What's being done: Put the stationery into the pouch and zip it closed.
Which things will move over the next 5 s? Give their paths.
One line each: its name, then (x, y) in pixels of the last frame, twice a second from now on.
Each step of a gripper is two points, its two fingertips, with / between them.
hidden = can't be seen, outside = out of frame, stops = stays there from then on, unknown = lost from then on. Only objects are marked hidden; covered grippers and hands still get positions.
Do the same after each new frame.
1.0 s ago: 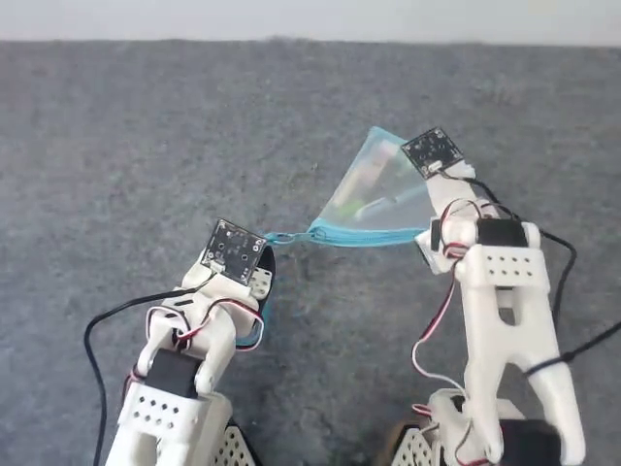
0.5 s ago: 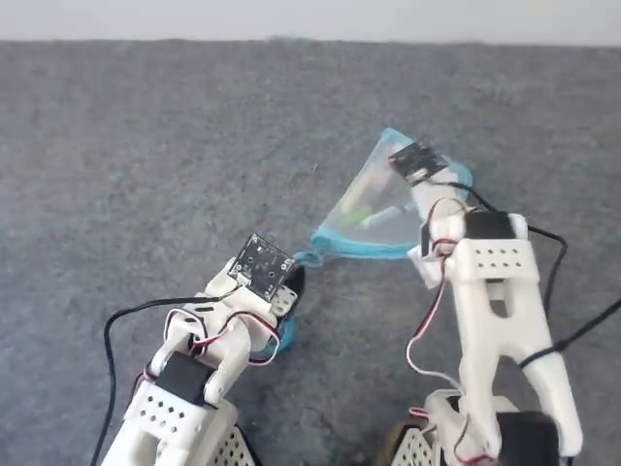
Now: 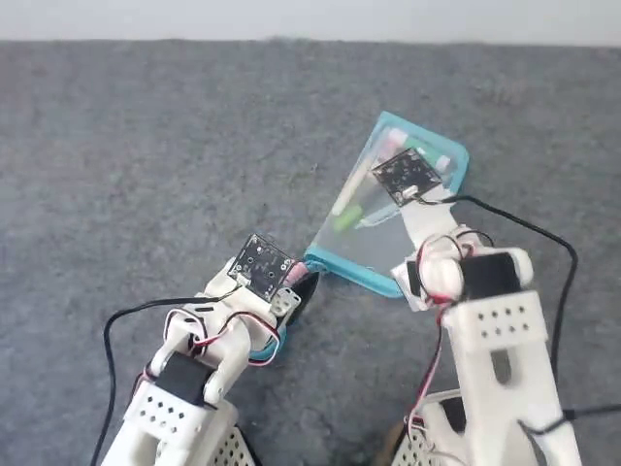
left gripper: (290, 256)/(319, 272) (243, 236)/(283, 250) (207, 215)/(252, 220) (207, 212)/(252, 219) (208, 217)/(253, 224) (213, 264)/(255, 271) (215, 290)/(256, 298) stops
right gripper: (415, 265)/(446, 248) (410, 281)/(443, 265) (427, 283)/(461, 274) (427, 291)/(460, 283) (435, 308)/(466, 303) (455, 328)/(482, 326) (461, 332)/(487, 330) stops

